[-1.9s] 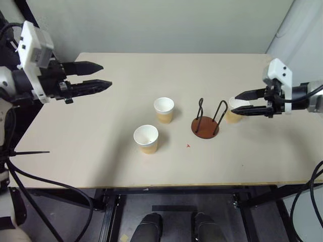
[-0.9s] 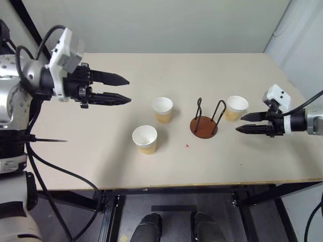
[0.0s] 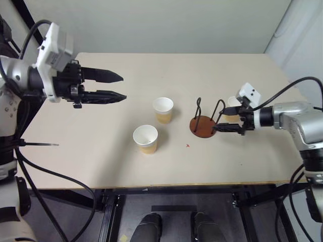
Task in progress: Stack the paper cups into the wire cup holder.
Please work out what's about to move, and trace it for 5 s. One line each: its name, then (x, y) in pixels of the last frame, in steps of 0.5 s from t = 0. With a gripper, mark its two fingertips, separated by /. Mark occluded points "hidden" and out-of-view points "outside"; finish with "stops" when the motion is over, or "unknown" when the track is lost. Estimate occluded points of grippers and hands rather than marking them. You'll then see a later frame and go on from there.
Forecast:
wire cup holder with wooden base: (206, 120) (205, 119) (204, 125) (203, 131) (198, 132) (195, 132) stops
left gripper: (124, 79)/(127, 97) (121, 81)/(125, 99) (120, 92)/(123, 110) (121, 95)/(124, 113) (122, 96)/(124, 113) (122, 96)/(124, 113) (124, 96)/(126, 113) (126, 94)/(128, 112) stops
right gripper: (219, 112)/(212, 128) (214, 115)/(210, 123) (212, 121)/(211, 124) (212, 127)/(211, 130) (207, 129)/(207, 132) (204, 129)/(203, 131) (202, 129)/(201, 132) (225, 126)/(223, 142) (238, 108)/(236, 126) (238, 106)/(237, 122) (238, 109)/(237, 114)

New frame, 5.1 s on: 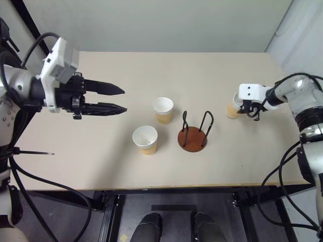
paper cup: (239, 105) (218, 78) (202, 98) (198, 108) (191, 124) (189, 128) (190, 128) (191, 128) (193, 127) stops
left gripper: (125, 92)/(127, 109) (130, 92)/(132, 109) (131, 91)/(133, 108) (130, 91)/(132, 108) (129, 91)/(131, 108) (132, 92)/(133, 108) (138, 93)/(136, 109) (144, 95)/(140, 110) (151, 99)/(146, 114) (158, 102)/(152, 116) (161, 103)/(157, 114)
right gripper: (238, 109)/(237, 112) (226, 82)/(219, 92) (209, 103)/(206, 111) (205, 113)/(203, 119) (194, 113)/(200, 127) (192, 104)/(199, 120) (196, 92)/(202, 110) (200, 79)/(204, 99) stops

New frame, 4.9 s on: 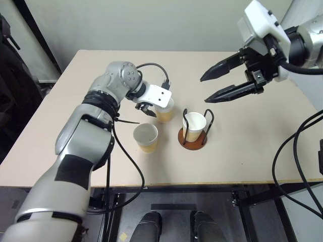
wire cup holder with wooden base: (194, 132) (197, 130) (198, 130) (198, 130) (198, 130) (201, 131) (201, 131) (200, 131) (195, 131) (196, 131) (192, 131)
paper cup: (193, 127) (197, 126) (197, 126) (197, 126) (197, 126) (201, 128) (201, 128) (201, 129) (197, 129) (198, 129) (193, 129)
paper cup: (163, 109) (163, 94) (195, 59) (202, 77) (202, 93) (201, 102) (201, 108) (203, 120) (199, 125) (199, 125) (194, 125)
paper cup: (145, 139) (149, 137) (150, 137) (150, 137) (150, 137) (155, 137) (155, 137) (155, 137) (151, 138) (150, 138) (147, 138)
left gripper: (161, 105)/(156, 117) (160, 96)/(158, 100) (185, 61)/(186, 68) (192, 77)/(192, 84) (193, 92)/(192, 98) (193, 100)/(192, 106) (193, 107)/(192, 112) (197, 107)/(192, 114) (189, 76)/(180, 98) (142, 108)/(129, 130) (144, 129)/(128, 150)
right gripper: (200, 81)/(204, 101) (206, 80)/(209, 99) (234, 87)/(234, 104) (242, 88)/(240, 106) (236, 90)/(233, 109) (234, 89)/(230, 108) (235, 88)/(231, 107) (236, 89)/(232, 108) (231, 88)/(227, 107) (222, 90)/(221, 110) (220, 92)/(224, 113)

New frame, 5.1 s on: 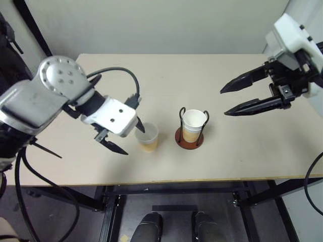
wire cup holder with wooden base: (191, 131) (191, 131) (191, 131) (191, 131) (191, 131) (192, 131) (197, 131) stops
paper cup: (192, 129) (192, 129) (192, 129) (192, 129) (192, 129) (194, 129) (198, 130) stops
paper cup: (193, 125) (193, 125) (193, 125) (193, 125) (193, 125) (195, 125) (200, 126) stops
paper cup: (146, 138) (146, 138) (146, 138) (152, 123) (159, 106) (177, 86) (191, 91) (202, 98) (203, 105) (202, 108) (201, 113)
left gripper: (145, 133)/(128, 154) (140, 136)/(126, 156) (139, 140)/(126, 159) (145, 126)/(137, 139) (151, 109)/(149, 116) (168, 88)/(169, 95) (183, 92)/(183, 99) (195, 98)/(194, 105) (196, 105)/(194, 112) (188, 102)/(187, 109) (154, 79)/(159, 92)
right gripper: (220, 92)/(224, 113) (222, 89)/(226, 110) (221, 88)/(225, 108) (223, 92)/(226, 111) (225, 96)/(226, 114) (230, 98)/(229, 115) (237, 100)/(235, 118) (250, 96)/(246, 114) (262, 77)/(256, 97) (260, 78)/(255, 98) (247, 83)/(243, 101)

